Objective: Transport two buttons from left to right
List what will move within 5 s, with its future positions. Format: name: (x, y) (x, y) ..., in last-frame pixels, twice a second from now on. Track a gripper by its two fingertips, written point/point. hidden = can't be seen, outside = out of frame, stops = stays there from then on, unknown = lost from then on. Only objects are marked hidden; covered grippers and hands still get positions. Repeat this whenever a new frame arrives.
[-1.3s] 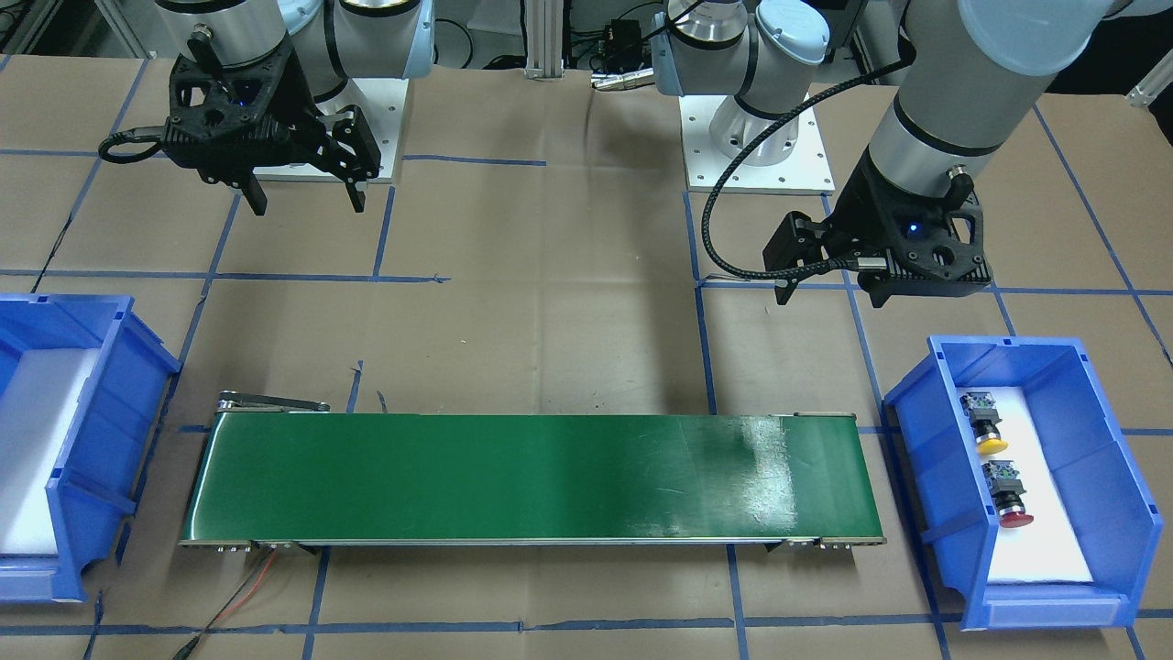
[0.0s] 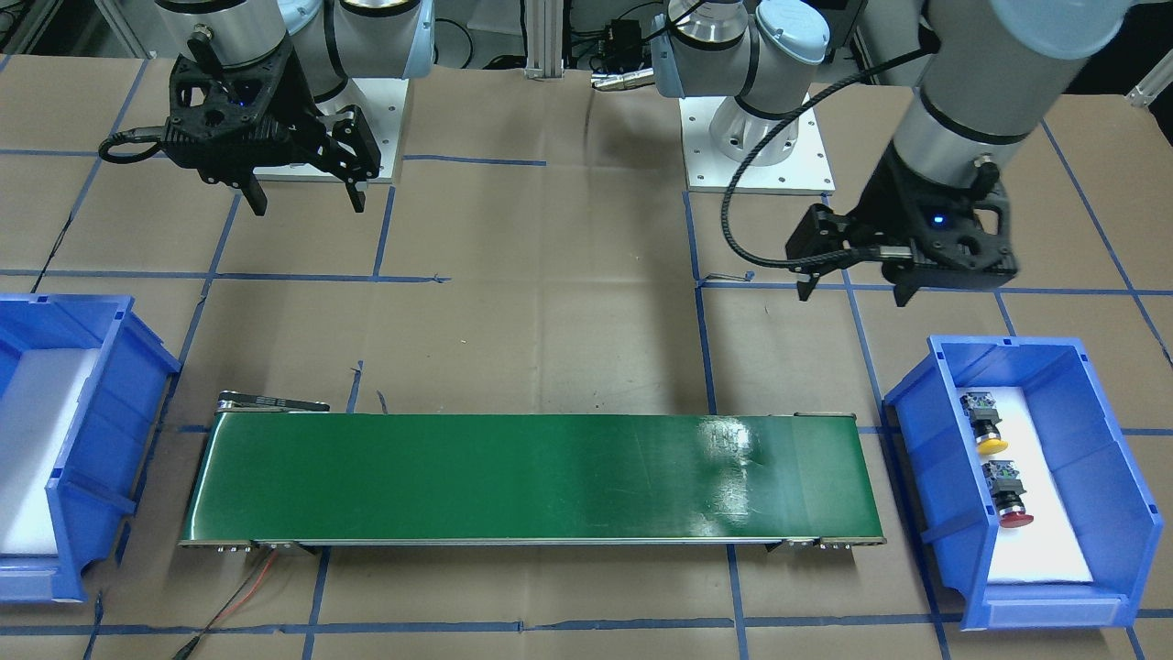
yellow push button: (984, 422) (984, 422) (984, 422) (984, 422) (984, 422) (995, 419) (1024, 411) (1052, 403) (1088, 391) (987, 416) (876, 442)
robot's left gripper: (908, 301)/(820, 296) (1064, 304)/(980, 300) (1121, 328)/(1045, 325) (1084, 383)/(1015, 380) (1032, 415)/(968, 412) (1014, 424)/(955, 421) (999, 427)/(969, 426) (1046, 415)/(1015, 415) (1095, 397)/(1061, 395) (1003, 427)/(967, 425) (849, 459)/(814, 459)

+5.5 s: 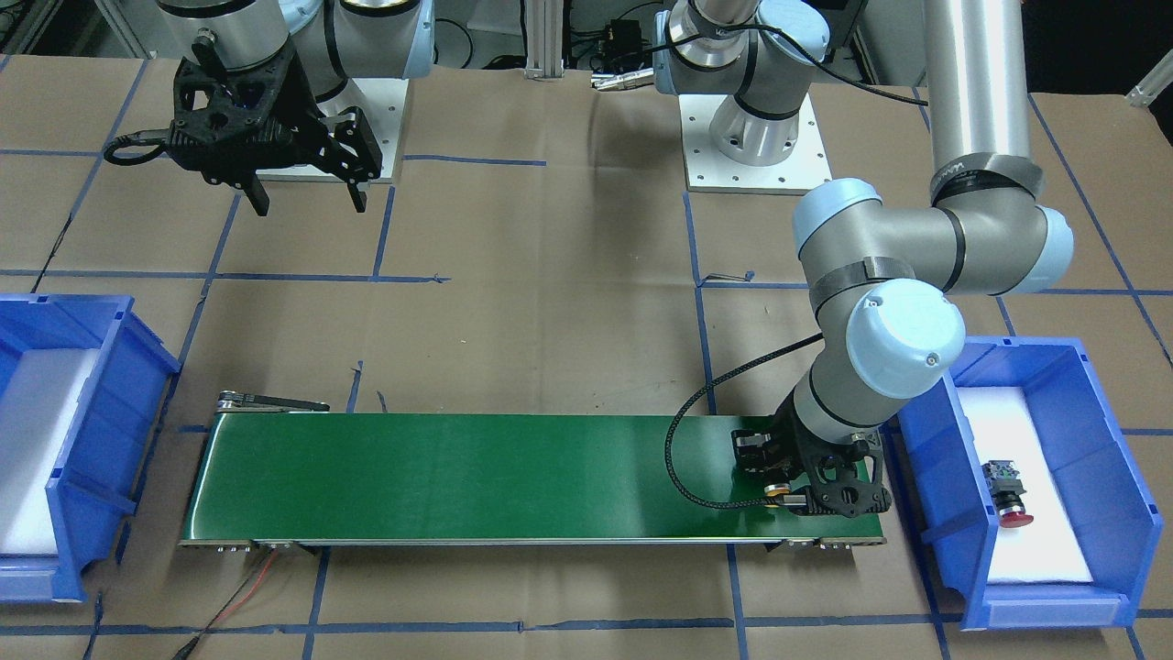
yellow push button: (772, 467) (756, 470) (738, 471) (716, 471) (695, 471) (675, 471) (655, 471) (636, 471) (616, 471) (596, 471) (575, 471)
red push button: (1006, 493) (1006, 493) (1006, 493) (1006, 493) (1006, 493) (1006, 493) (1006, 493) (1006, 493) (1006, 493) (1017, 484) (1046, 457)
robot's left gripper: (787, 471)/(754, 472) (786, 467)/(745, 468) (830, 453)/(754, 456) (862, 373)/(778, 374) (961, 366)/(877, 367) (1061, 386)/(979, 383) (1129, 423)/(1050, 415) (1112, 463)/(1038, 457) (1061, 484)/(992, 480) (1031, 490)/(978, 487) (1036, 493)/(1005, 491)
robot's right gripper: (359, 207)/(269, 210) (359, 207)/(269, 210) (359, 207)/(269, 209) (359, 207)/(269, 210) (359, 207)/(269, 210) (359, 207)/(269, 210) (360, 208)/(270, 210) (358, 208)/(269, 211) (356, 210)/(266, 213) (358, 234)/(268, 237) (361, 261)/(272, 264)

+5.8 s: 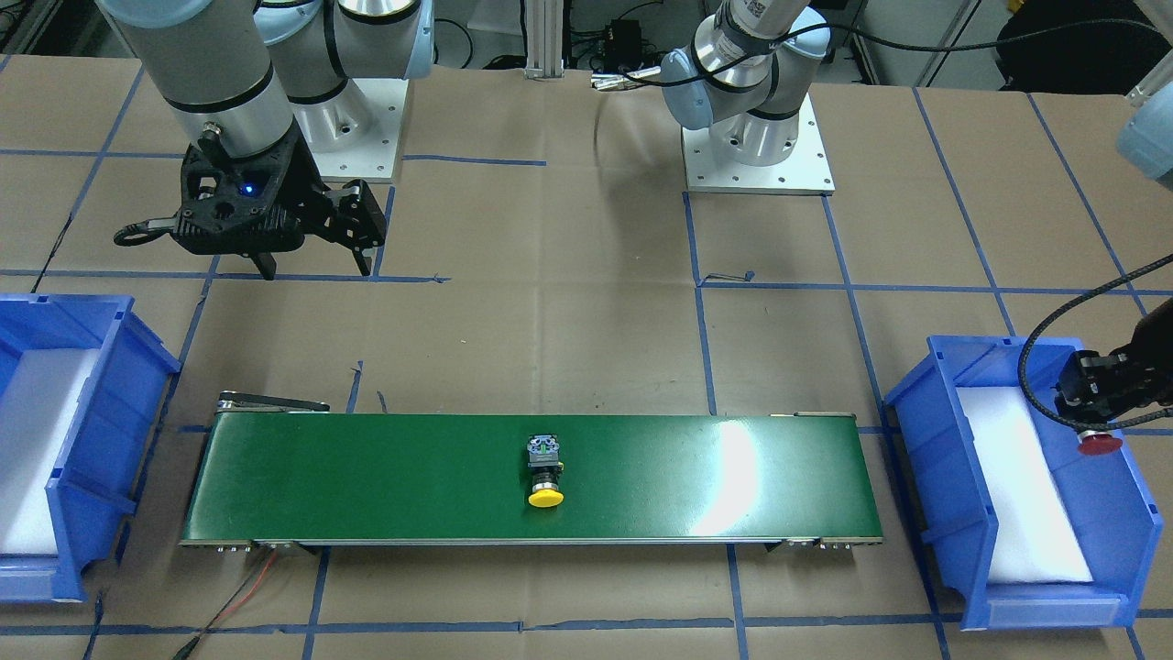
yellow push button: (544, 471) (523, 471) (502, 471) (481, 471) (460, 471) (440, 471) (420, 471) (400, 471) (379, 471) (331, 464) (267, 452)
red push button: (1091, 416) (978, 431) (885, 445) (845, 457) (814, 467) (806, 474) (792, 476) (772, 475) (751, 473) (733, 473) (716, 474)
robot's left gripper: (1096, 415)/(1059, 413) (1012, 427)/(975, 427) (886, 436)/(849, 436) (838, 450)/(805, 450) (826, 457)/(794, 459) (823, 465)/(791, 467) (849, 460)/(781, 465) (870, 400)/(793, 404) (873, 291)/(791, 292) (864, 266)/(780, 265) (865, 263)/(781, 263)
robot's right gripper: (364, 269)/(277, 272) (366, 272)/(279, 275) (366, 295)/(278, 299) (359, 307)/(268, 311) (363, 321)/(273, 325) (372, 410)/(285, 414) (382, 483)/(297, 487) (389, 476)/(309, 478) (393, 466)/(316, 467) (398, 468)/(324, 469) (368, 467)/(331, 467)

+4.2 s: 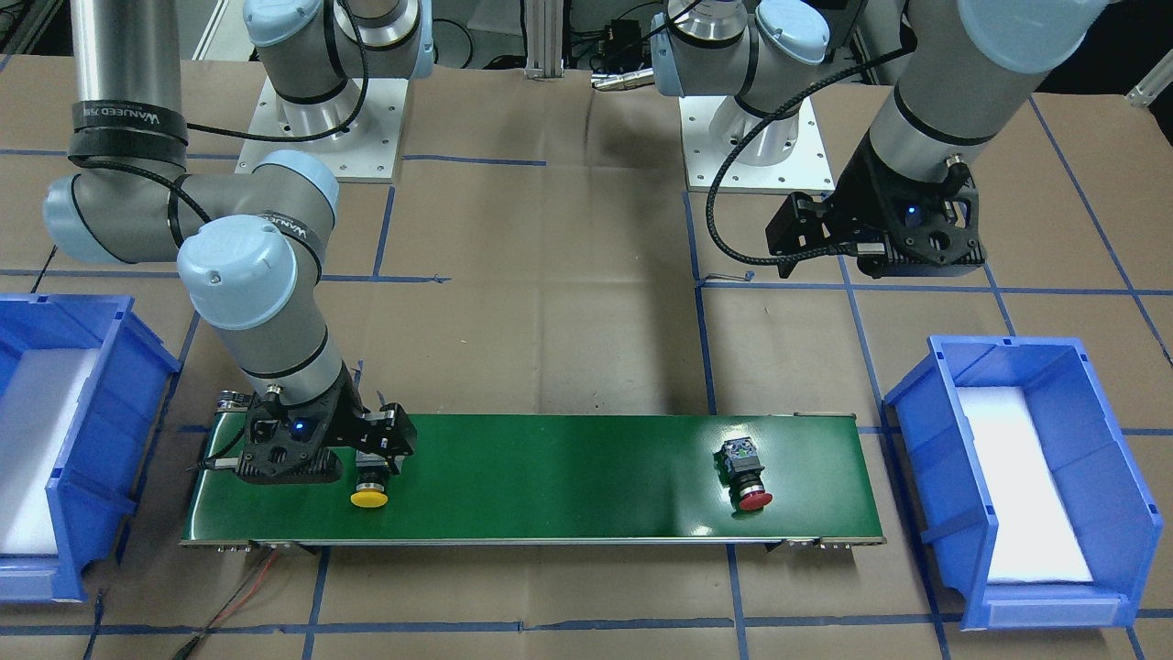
yellow push button: (372, 471) (308, 460) (245, 448) (182, 436) (130, 417) (78, 399) (41, 387) (49, 395) (58, 402) stops
red push button: (744, 473) (727, 474) (710, 474) (692, 475) (674, 475) (656, 475) (637, 475) (619, 475) (600, 475) (582, 475) (565, 475)
robot's right gripper: (394, 467)/(318, 468) (396, 467)/(325, 469) (346, 465)/(312, 465) (200, 426)/(162, 424) (17, 374)/outside (28, 369)/outside (71, 386)/(39, 393) (79, 395)/(47, 401) (94, 394)/(48, 402) (84, 387)/(11, 398) outside

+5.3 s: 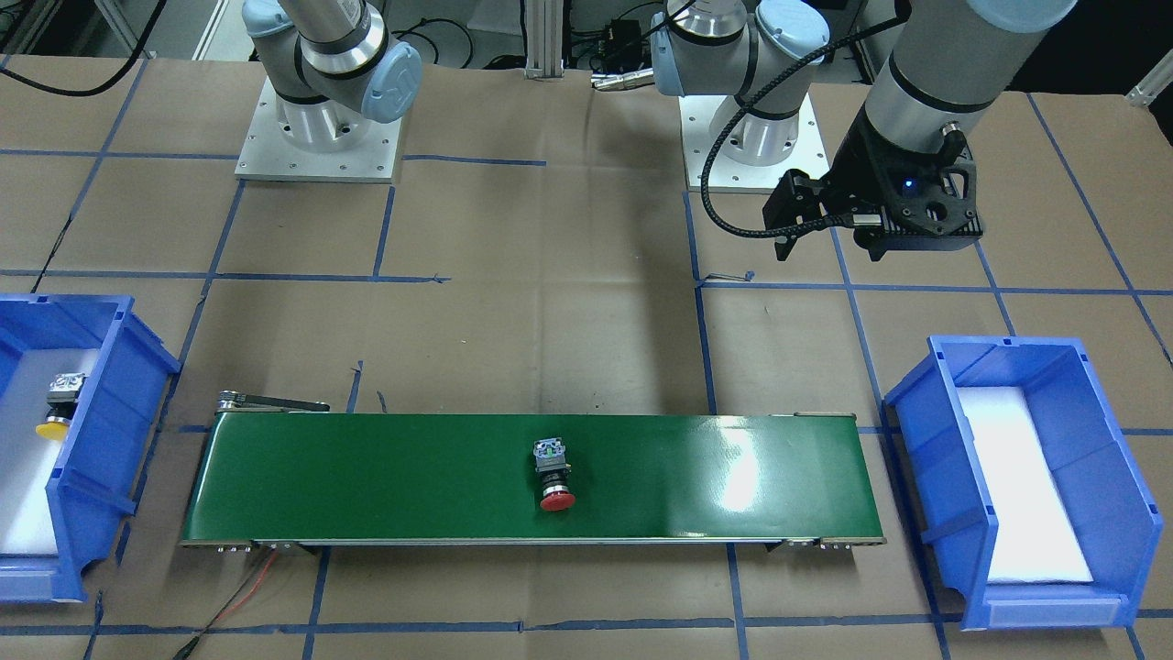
red push button: (554, 475) (535, 475) (519, 475) (504, 475) (480, 475) (459, 475) (440, 476) (420, 477) (401, 478) (345, 465) (214, 429)
robot's right gripper: outside (50, 425)/outside (229, 404)/(117, 409) (335, 380)/(234, 376) (376, 396)/(285, 394) (402, 434)/(318, 434) (412, 455)/(332, 454) (419, 458)/(343, 457) (425, 463)/(353, 462) (415, 468)/(363, 467) (370, 460)/(336, 460)

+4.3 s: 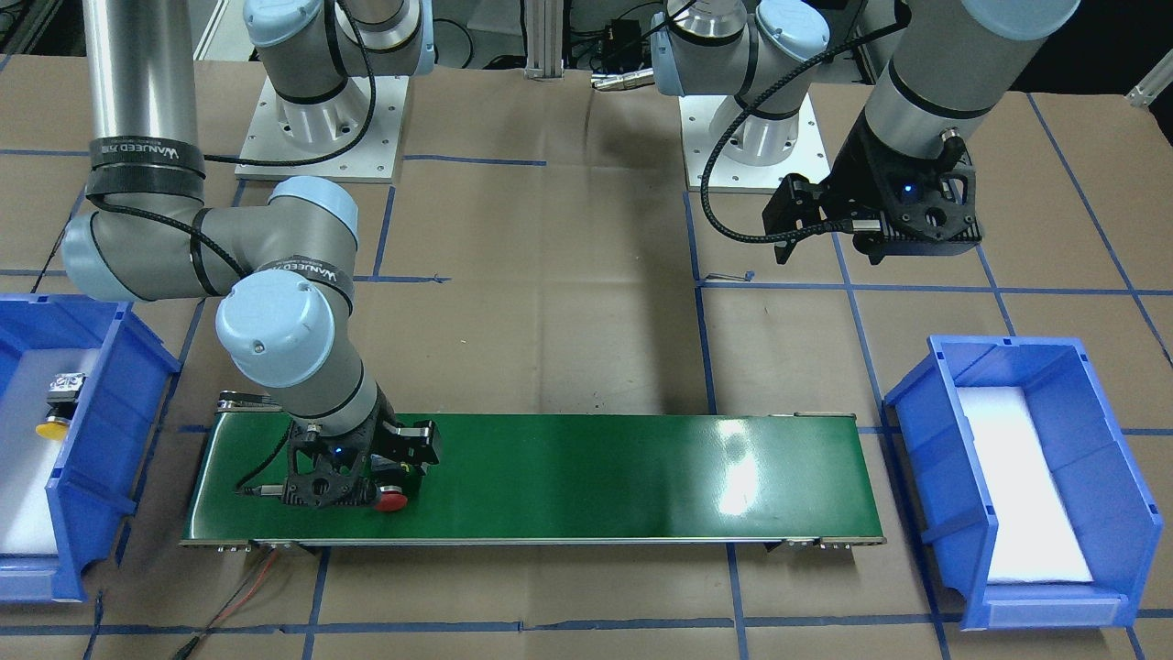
red push button: (392, 478) (261, 442) (130, 406) (14, 379) (9, 418) (4, 456) (10, 478) (24, 484) stops
robot's right gripper: (422, 466)/(358, 464) (395, 466)/(362, 466) (267, 421)/(229, 422) (31, 361)/outside outside (3, 453)/outside (44, 470)/(9, 475) (52, 474)/(16, 478) (61, 475)/outside outside outside

